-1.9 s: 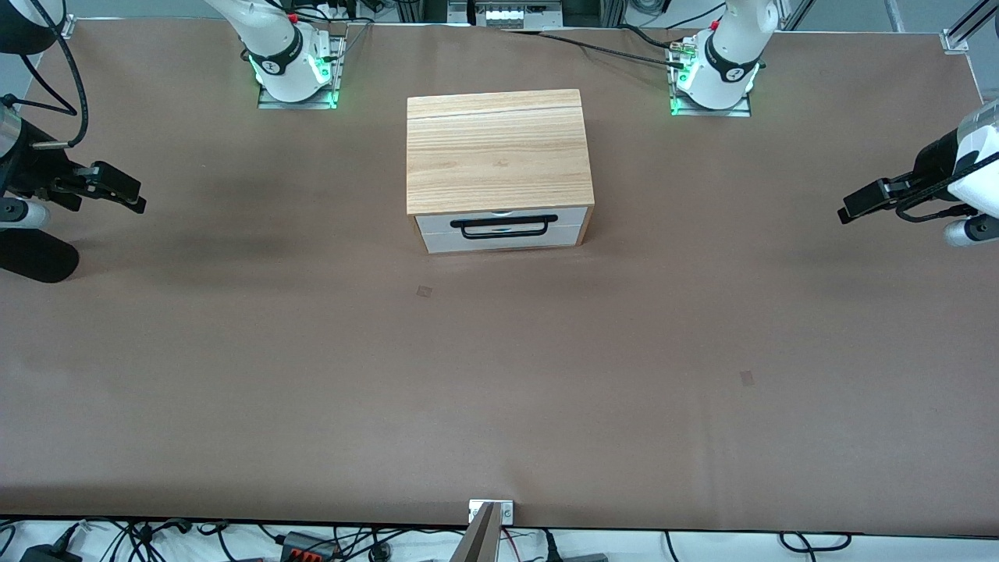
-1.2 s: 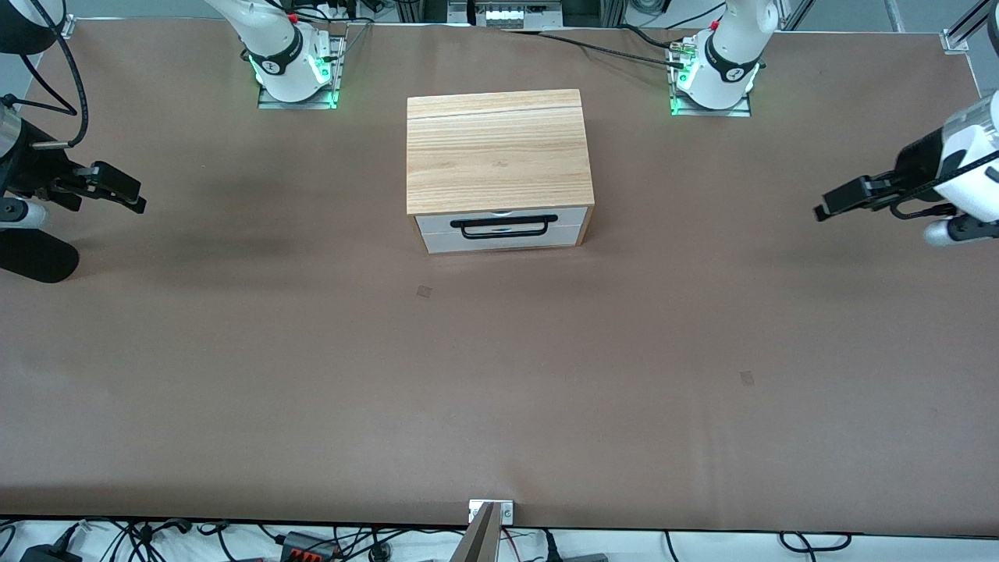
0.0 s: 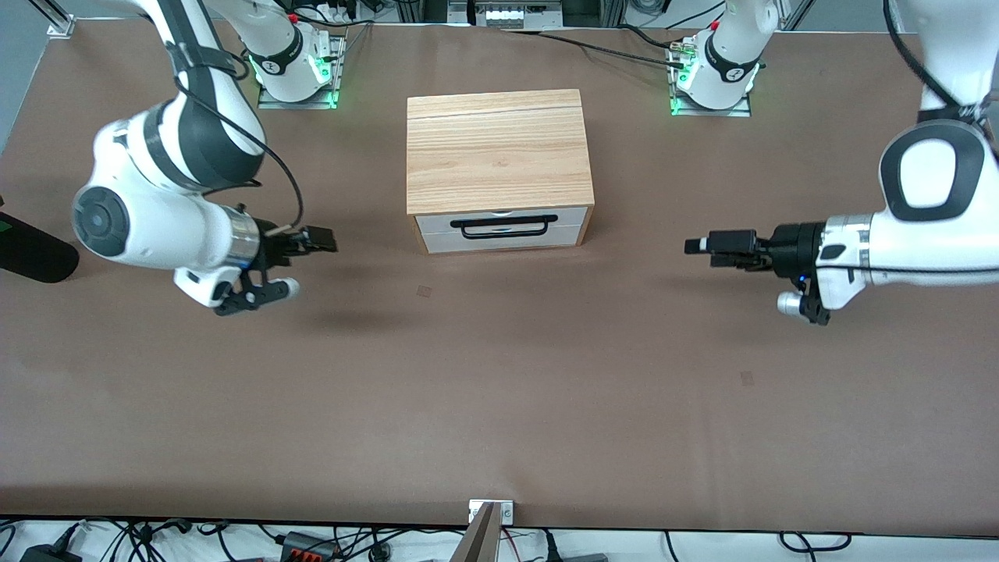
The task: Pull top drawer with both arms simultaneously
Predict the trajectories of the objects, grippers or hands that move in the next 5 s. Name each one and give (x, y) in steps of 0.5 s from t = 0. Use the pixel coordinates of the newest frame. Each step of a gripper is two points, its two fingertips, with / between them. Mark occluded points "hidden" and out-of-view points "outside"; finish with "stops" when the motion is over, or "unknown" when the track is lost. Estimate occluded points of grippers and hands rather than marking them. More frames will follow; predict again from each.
robot's left gripper: (685, 246)/(709, 259) (637, 275)/(648, 290) (599, 273)/(603, 286) (564, 252)/(562, 266) (546, 232)/(542, 244) (536, 223)/(533, 231) (533, 222)/(532, 228) (532, 224)/(531, 228) (532, 225)/(530, 228) (532, 234)/(531, 236) (539, 259)/(538, 261)
robot's right gripper: (286, 260)/(329, 247) (336, 269)/(370, 255) (381, 280)/(404, 267) (421, 280)/(434, 268) (453, 267)/(455, 252) (466, 251)/(464, 237) (479, 236)/(479, 227) stops

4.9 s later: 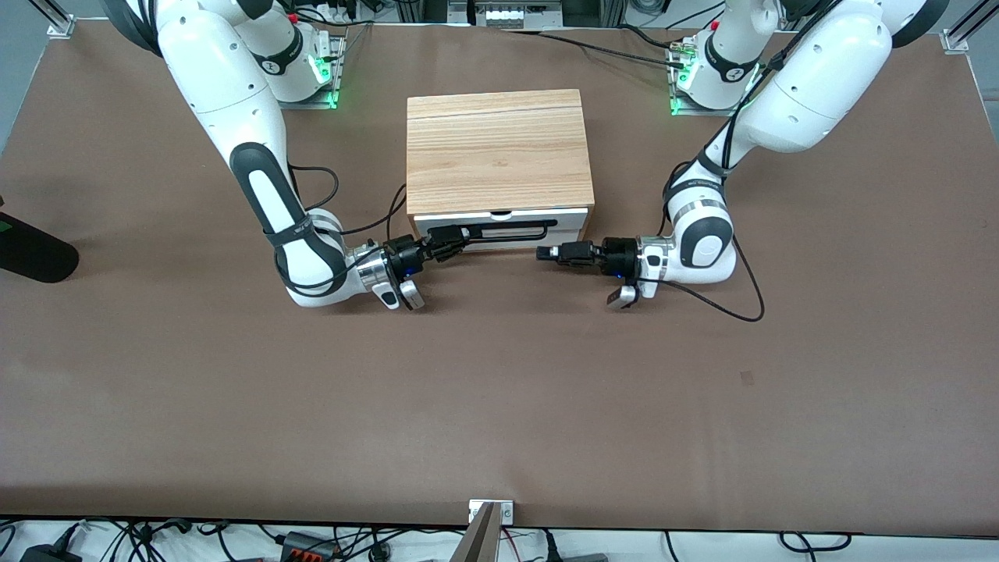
white-fronted wooden drawer with black handle: (501, 180) (501, 186) (501, 187) (501, 189) (501, 189) (501, 189) (501, 189) (501, 192) (502, 203) (502, 215) (503, 226)
robot's left gripper: (536, 253)/(535, 255) (546, 290)/(546, 292) (540, 281)/(539, 282) (539, 255)/(538, 257) (544, 250)/(542, 253) (542, 240)/(539, 244) (540, 240)/(539, 242) (540, 242)/(539, 244) (541, 254)/(540, 257) (542, 273)/(542, 275) (542, 281)/(542, 283)
robot's right gripper: (480, 234)/(480, 230) (481, 241)/(481, 238) (482, 244)/(482, 241) (482, 244)/(482, 241) (482, 244)/(482, 241) (482, 244)/(482, 241) (482, 244)/(482, 241) (482, 245)/(482, 242) (482, 257)/(482, 254) (483, 276)/(483, 273) (483, 284)/(483, 281)

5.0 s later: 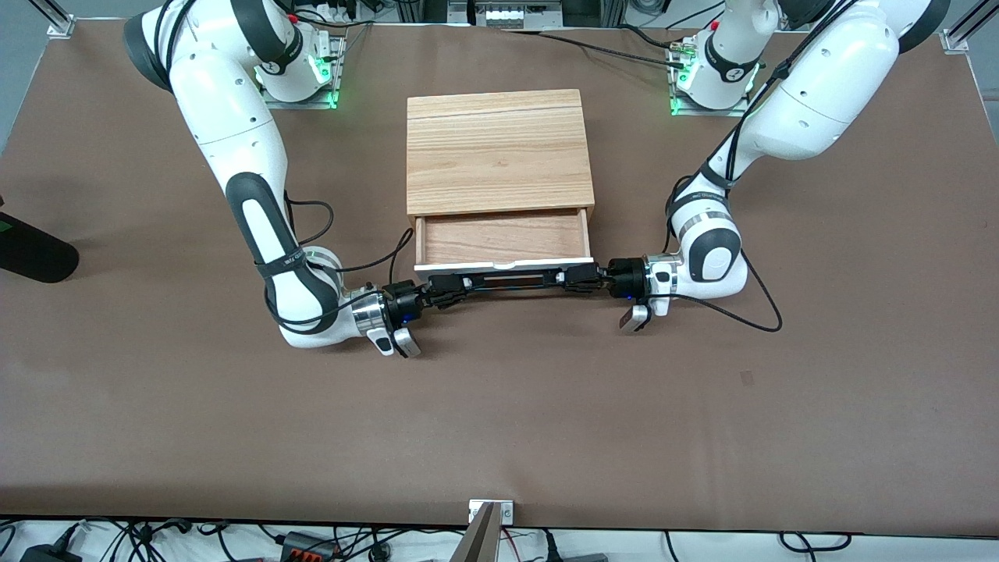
robot's left gripper: (542, 280)/(542, 283) (549, 284)/(547, 289) (551, 284)/(549, 291) (569, 293)/(569, 304) (597, 307)/(600, 322) (633, 312)/(642, 330) (655, 306)/(671, 333) (682, 297)/(706, 322) (700, 256)/(734, 276) (722, 239)/(762, 258) (773, 234)/(824, 248)
robot's right gripper: (483, 284)/(483, 281) (483, 287)/(483, 283) (455, 324)/(459, 315) (401, 317)/(422, 306) (303, 272)/(341, 262) (200, 266)/(254, 258) (90, 283)/(148, 285) (43, 248)/(105, 253) (66, 231)/(125, 235) (80, 224)/(138, 227) (70, 218)/(129, 220)

